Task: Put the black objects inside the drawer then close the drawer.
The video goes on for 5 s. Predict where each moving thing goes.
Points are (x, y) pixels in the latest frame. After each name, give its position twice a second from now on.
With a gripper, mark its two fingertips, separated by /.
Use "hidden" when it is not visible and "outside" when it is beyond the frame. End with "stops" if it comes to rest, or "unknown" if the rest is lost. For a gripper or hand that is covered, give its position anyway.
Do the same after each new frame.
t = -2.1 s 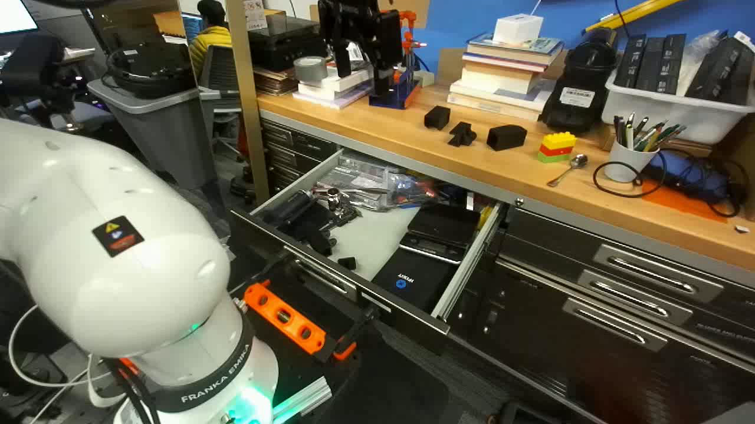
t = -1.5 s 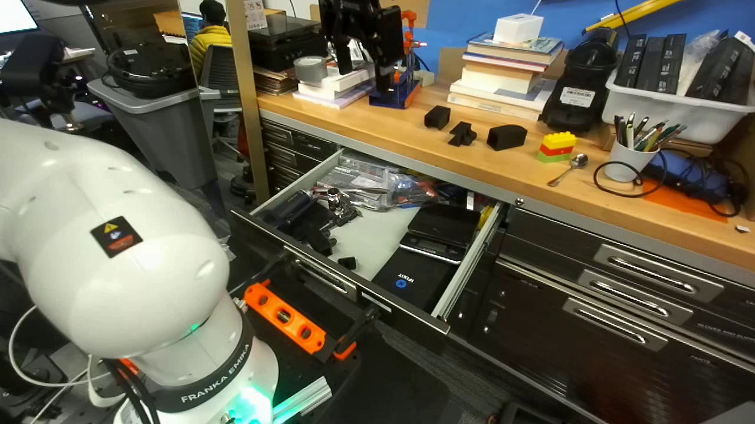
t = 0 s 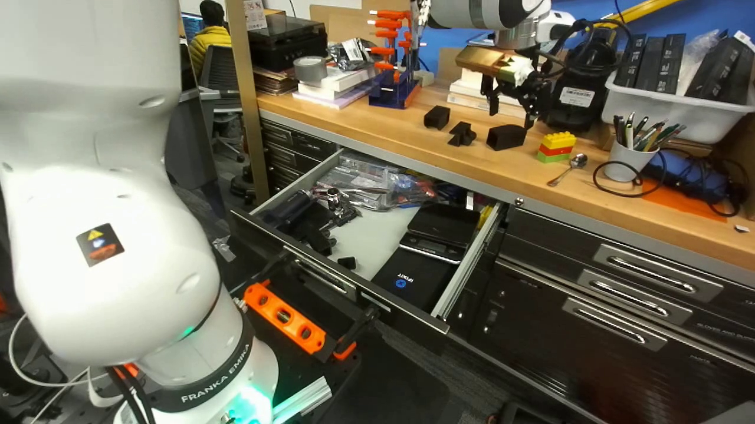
long black block: (506, 138) (506, 138) (506, 138) (506, 138) (506, 138) (504, 139) (485, 138) (450, 161) (415, 185) (397, 202) (392, 205)
gripper: (529, 127)/(496, 115) (528, 128)/(499, 114) (519, 133)/(492, 120) (514, 141)/(488, 128) (511, 146)/(496, 139) (510, 147)/(495, 140) (491, 145)/(475, 138) (465, 158)/(448, 150) (418, 190)/(400, 182) (405, 210)/(387, 204) (400, 212)/(382, 207)

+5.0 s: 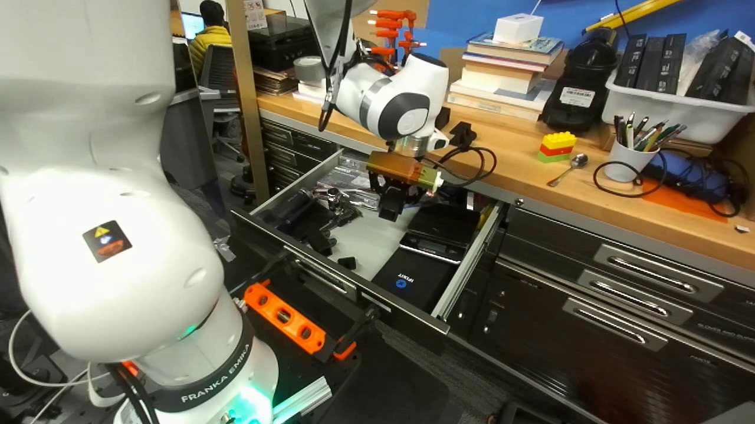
gripper: (400, 212)/(382, 207) (401, 215)/(384, 209) (412, 219)/(395, 213) (411, 220)/(394, 214) (413, 214)/(381, 203) (425, 176)/(392, 167) (447, 136)/(413, 131) (472, 125)/(438, 122) (481, 136)/(448, 132) (479, 140)/(447, 135) (471, 141)/(453, 139)

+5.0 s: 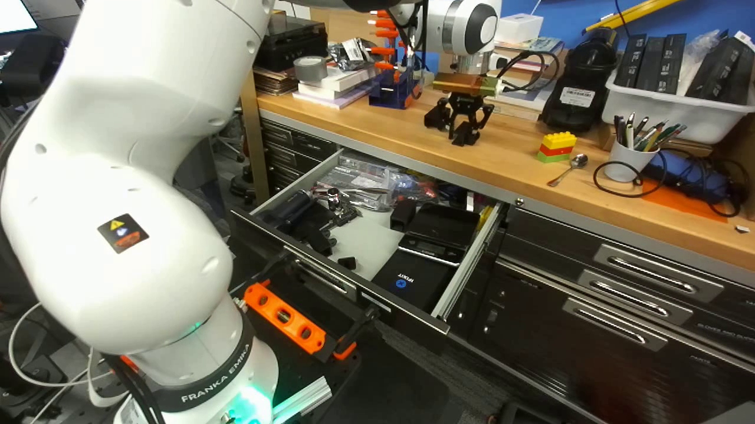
black notched bracket: (465, 134) (459, 135) (441, 137) (414, 150) (397, 178) (389, 203) (386, 219) (385, 231) (381, 241) (372, 247) (372, 247)
gripper: (471, 141)/(453, 139) (464, 143)/(452, 141) (446, 145)/(433, 142) (419, 158)/(406, 154) (402, 186)/(390, 180) (393, 209)/(381, 203) (392, 226)/(381, 219) (392, 242)/(380, 234) (390, 248)/(377, 239) (399, 250)/(371, 228) (420, 218)/(388, 200)

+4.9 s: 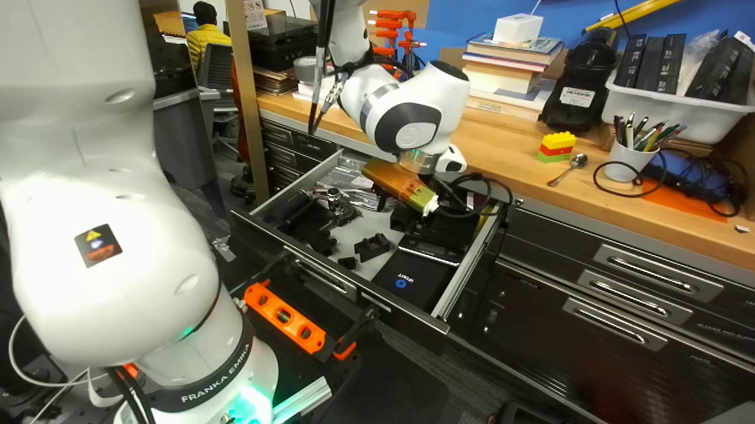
small black block: hidden hidden hidden (436, 118) (436, 118) (436, 118) (436, 118) (438, 118) (440, 123) (442, 129) (421, 149)
gripper: (412, 231)/(382, 211) (441, 174)/(406, 162) (455, 128)/(419, 122) (442, 116)/(409, 112) (433, 112)/(402, 108) (441, 111)/(411, 109) (450, 112)/(419, 112) (451, 123)/(426, 123) (448, 130)/(432, 129) (453, 139)/(436, 137) (440, 152)/(422, 149)

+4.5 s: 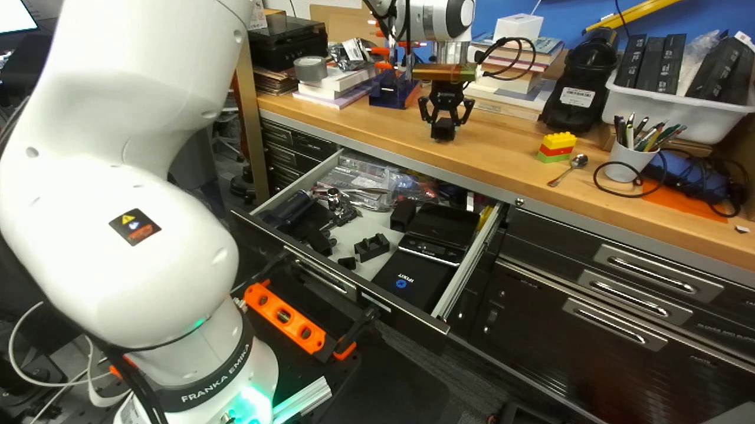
small black block: (442, 130) (419, 150) (397, 171) (375, 190) (372, 198) (372, 206) (373, 211) (372, 219) stops
gripper: (453, 140)/(436, 138) (438, 153)/(420, 149) (402, 178)/(385, 172) (379, 205)/(364, 196) (374, 212)/(360, 202) (373, 219)/(360, 209) (374, 224)/(361, 213) (383, 228)/(359, 208) (385, 229)/(365, 209) (392, 236)/(380, 216) (385, 239)/(383, 222)

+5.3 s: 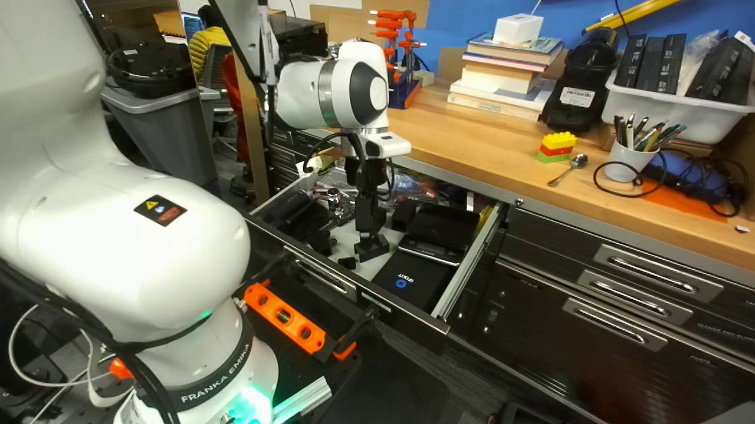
black notched bracket: (372, 247) (372, 247) (372, 247) (372, 247) (377, 243) (391, 229) (404, 215) (412, 204) stops
small black block: (372, 220) (372, 220) (372, 220) (372, 220) (377, 216) hidden hidden hidden (412, 181) stops
black metal drawer with silver handle: (376, 238) (376, 238) (376, 238) (376, 238) (381, 233) (392, 222) (404, 210) (411, 202) stops
gripper: (369, 247)/(372, 230) (350, 259)/(360, 240) (346, 266)/(358, 246) (342, 278)/(357, 258) (347, 278)/(362, 256) (365, 262)/(377, 235) (375, 242)/(381, 212) (380, 221)/(379, 193) (392, 222)/(385, 196) (414, 213)/(405, 191) (402, 221)/(401, 209)

